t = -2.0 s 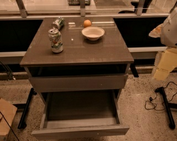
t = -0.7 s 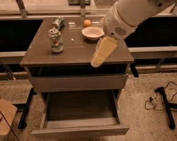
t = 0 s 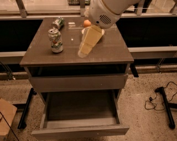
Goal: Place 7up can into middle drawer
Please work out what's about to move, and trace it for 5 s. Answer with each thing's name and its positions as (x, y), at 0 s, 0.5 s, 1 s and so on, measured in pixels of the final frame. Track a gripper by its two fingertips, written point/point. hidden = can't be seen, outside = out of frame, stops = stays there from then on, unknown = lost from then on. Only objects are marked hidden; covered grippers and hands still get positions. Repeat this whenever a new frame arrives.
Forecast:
white and green 7up can: (56, 41) (56, 41) (56, 41) (56, 41) (56, 41) (55, 41) (54, 42) (55, 45) (62, 48) (70, 52) (77, 61)
robot gripper with yellow fingers: (82, 56)/(85, 13) (72, 55)/(75, 16) (63, 53)/(67, 17) (60, 53)/(63, 21) (57, 52)/(60, 26) (53, 50)/(56, 28) (48, 47)/(52, 31) (48, 49)/(53, 32) (55, 52)/(60, 34) (61, 56)/(68, 37) (67, 66)/(75, 46)

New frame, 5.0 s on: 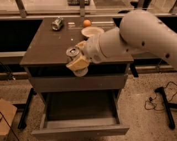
white and green 7up can: (77, 61) (78, 74) (78, 81) (78, 88) (79, 95) (82, 102) (83, 109) stops
robot gripper with yellow fingers: (67, 66)/(75, 46) (69, 78)/(77, 61) (69, 84)/(77, 69) (69, 90)/(77, 76) (72, 96)/(80, 85) (75, 103)/(83, 93) (77, 109)/(86, 100) (77, 110)/(85, 101) stops

